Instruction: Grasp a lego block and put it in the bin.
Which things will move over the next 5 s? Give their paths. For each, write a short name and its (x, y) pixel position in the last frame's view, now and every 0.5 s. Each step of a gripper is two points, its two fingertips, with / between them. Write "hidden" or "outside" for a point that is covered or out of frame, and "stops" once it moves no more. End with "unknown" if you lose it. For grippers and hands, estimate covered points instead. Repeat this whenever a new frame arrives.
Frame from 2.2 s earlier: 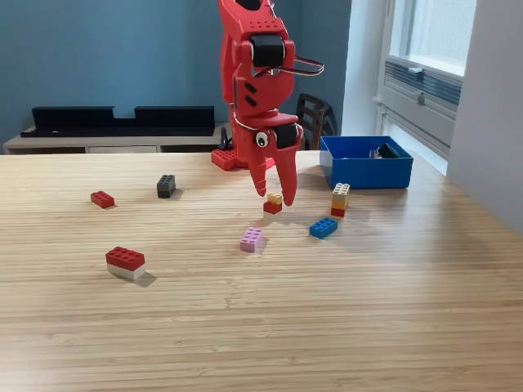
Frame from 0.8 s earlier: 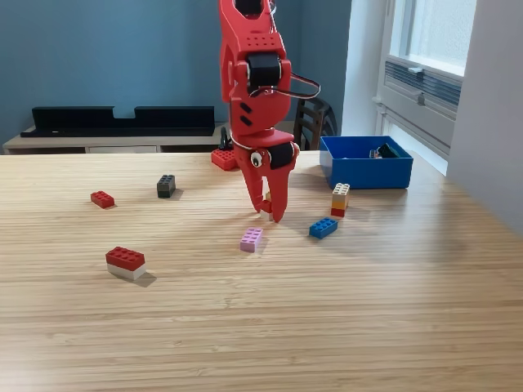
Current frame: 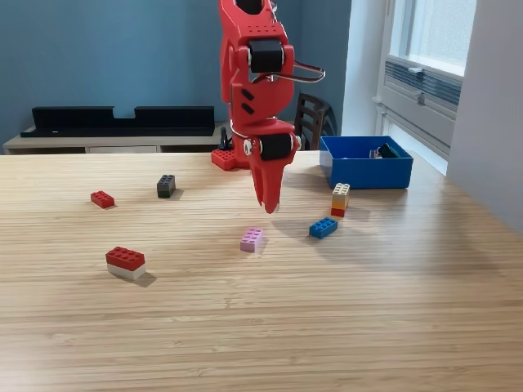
small yellow, red and white lego stack: (270, 198) (310, 163) (344, 143) (377, 124) (373, 133) (360, 149) (351, 159) stops
gripper: (265, 211)/(268, 214) (303, 176)/(306, 178) (360, 152)/(365, 154) (379, 134)/(385, 135) (376, 132)/(384, 133) (374, 133)/(383, 134) (361, 144)/(361, 144) (264, 156)/(264, 156) (246, 157)/(246, 157) (239, 158)/(239, 158) (272, 159)/(272, 159)

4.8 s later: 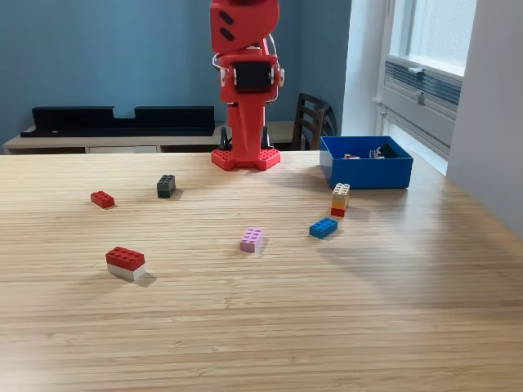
tan, yellow and red lego stack: (340, 200) (344, 200) (348, 200) (353, 200) (354, 200) (355, 199) (355, 199) (355, 199) (355, 199) (349, 199) (353, 195)
gripper: (253, 158)/(253, 158) (310, 161)/(310, 161) (324, 190)/(340, 193) (331, 188)/(353, 192) (343, 183)/(374, 187) (341, 184)/(376, 191) (342, 188)/(377, 194) (340, 190)/(373, 198) (338, 193)/(370, 200) (329, 207)/(357, 219) (335, 208)/(351, 215)

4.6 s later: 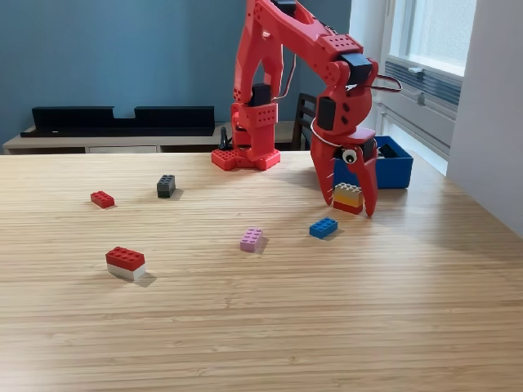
tan, yellow and red lego stack: (348, 198) (354, 194) (359, 191) (388, 146) (381, 123) (371, 121) (364, 138) (361, 152) stops
gripper: (330, 208)/(358, 220) (337, 208)/(352, 215) (349, 203)/(363, 209) (386, 158)/(403, 158) (367, 135)/(383, 138) (363, 121)/(379, 124) (355, 125)/(373, 128) (355, 124)/(378, 128) (365, 124)/(365, 124) (289, 146)/(289, 146) (270, 154)/(270, 154)

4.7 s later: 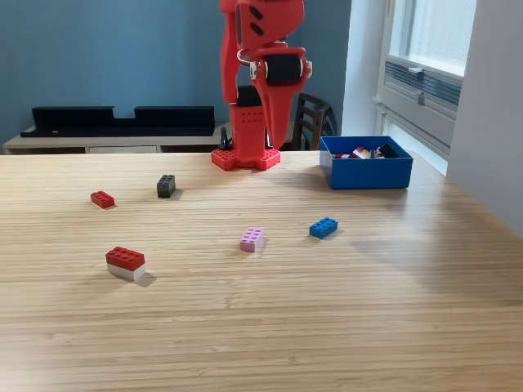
pink lego brick: (251, 239) (251, 239) (251, 239) (251, 239) (251, 239) (251, 239) (251, 239) (246, 241) (253, 224) (260, 207) (286, 182)
gripper: (278, 150)/(278, 150) (265, 156)/(265, 156) (245, 160)/(245, 160) (245, 186)/(245, 186) (247, 191)/(257, 197) (248, 218)/(258, 232) (248, 233)/(259, 248) (248, 239)/(253, 246) (249, 238)/(251, 242) (252, 228)/(252, 232) (292, 167)/(294, 169)

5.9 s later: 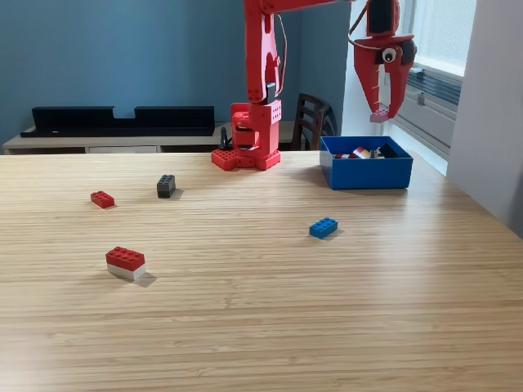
gripper: (380, 118)/(386, 119) (378, 115)/(385, 116) (373, 117)/(383, 118) (373, 117)/(378, 118) (359, 126)/(359, 126) (296, 137)/(296, 137) (285, 139)/(285, 139) (276, 146)/(276, 146) (241, 152)/(241, 152) (166, 159)/(166, 159) (122, 171)/(122, 171)

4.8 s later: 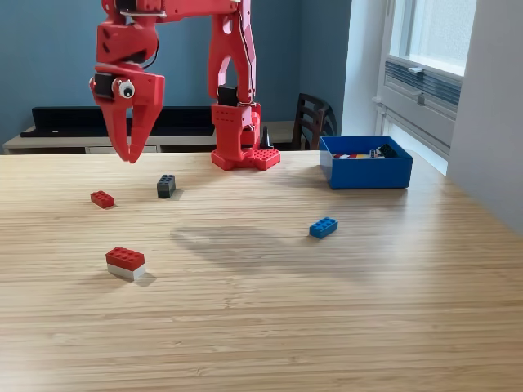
red lego brick: (102, 199) (102, 199) (102, 199) (102, 199) (102, 199) (104, 198) (107, 197) (141, 187) (220, 166) (300, 145) (360, 125)
gripper: (131, 163)/(131, 163) (117, 176)/(116, 176) (115, 181)/(92, 182) (117, 197)/(93, 202) (115, 201)/(97, 206) (111, 201)/(100, 205) (110, 200)/(103, 203) (114, 190)/(107, 192) (143, 158)/(136, 159) (294, 146)/(294, 148) (375, 127)/(380, 128)

